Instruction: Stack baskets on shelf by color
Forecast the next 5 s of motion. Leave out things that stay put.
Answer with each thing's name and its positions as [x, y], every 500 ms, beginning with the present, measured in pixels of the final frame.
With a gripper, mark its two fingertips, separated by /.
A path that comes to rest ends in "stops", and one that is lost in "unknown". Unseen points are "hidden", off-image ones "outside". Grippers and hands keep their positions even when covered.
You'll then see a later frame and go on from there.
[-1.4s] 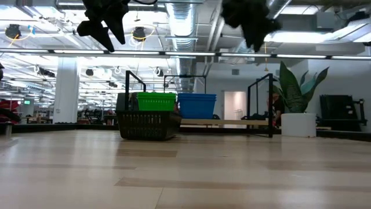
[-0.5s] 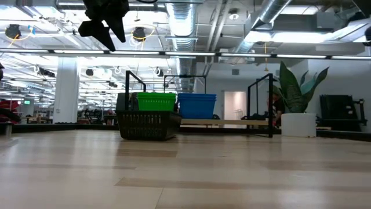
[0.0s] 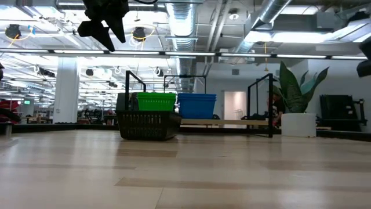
black plastic basket: hidden hidden hidden hidden hidden hidden [313, 98] [219, 59] [225, 82] [229, 94] [232, 104]
robot's right gripper: outside [351, 108]/[350, 108] [323, 69]/[319, 74] outside outside outside [339, 102]/[339, 102] [228, 66]/[229, 66] [235, 86]/[235, 86] [246, 91]/[246, 91] [244, 103]/[245, 103]

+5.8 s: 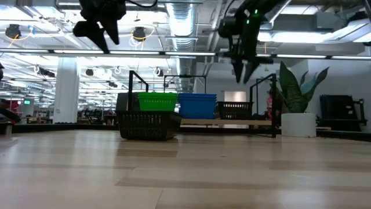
black plastic basket: [149, 125] [149, 125] [149, 125] [149, 125] [149, 125] [149, 125] [149, 125] [155, 125] [172, 108] [193, 66] [214, 24]
robot's left gripper: [108, 52]/[117, 45] [95, 55]/[102, 49] [118, 5]/outside outside [103, 16]/[112, 12] outside outside [121, 5]/outside outside outside [114, 30]/[122, 18]
robot's right gripper: [238, 84]/[245, 85] [192, 48]/[199, 53] [150, 29]/[156, 36] [143, 18]/[148, 23] outside outside/[155, 6] [144, 51]/[149, 57] [138, 90]/[142, 91] [155, 121]/[157, 118] [157, 72]/[157, 73] outside

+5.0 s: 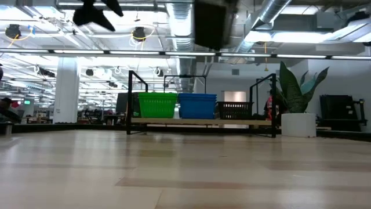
black plastic basket: [214, 24] [233, 41] [232, 70] [237, 88] [234, 92] [232, 97] [233, 105] [234, 109] stops
robot's left gripper: [114, 30]/[122, 18] outside outside [141, 8]/outside [140, 9]/outside [139, 10]/outside [138, 11]/outside [83, 22]/[87, 5] outside outside [159, 68]/[159, 68]
robot's right gripper: outside [229, 35]/[229, 35] [227, 63]/[226, 63] [234, 84]/[234, 84] [226, 86]/[226, 86] [228, 95]/[228, 94] [230, 100]/[229, 99] [231, 75]/[229, 75] [231, 47]/[230, 49] [235, 45]/[233, 47] [235, 44]/[234, 47]

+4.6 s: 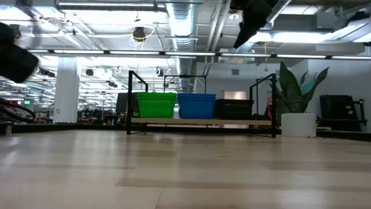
black plastic basket: hidden [126, 124] [127, 124] [127, 125] [136, 119] [162, 67] [196, 27] [223, 72] [229, 89] [231, 93] [233, 100]
robot's left gripper: outside [173, 44]/[173, 44] outside outside outside outside outside outside outside stops
robot's right gripper: [235, 45]/[234, 47] [234, 43]/[233, 46] [220, 28]/[206, 30] [204, 83]/[180, 75] [193, 127]/[172, 117] [196, 73]/[195, 73] [212, 12]/[212, 12] [229, 79]/[229, 79] [239, 94]/[239, 94] stops

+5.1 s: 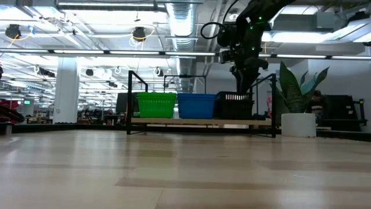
robot's left gripper: outside outside outside outside [108, 39]/[103, 20] [103, 59]/[98, 41] [104, 62]/[102, 48] stops
robot's right gripper: [241, 95]/[238, 95] [244, 61]/[241, 61] outside/[265, 4] outside/[284, 6] [308, 1]/[300, 18] [300, 23]/[288, 39] [297, 47]/[287, 60] stops

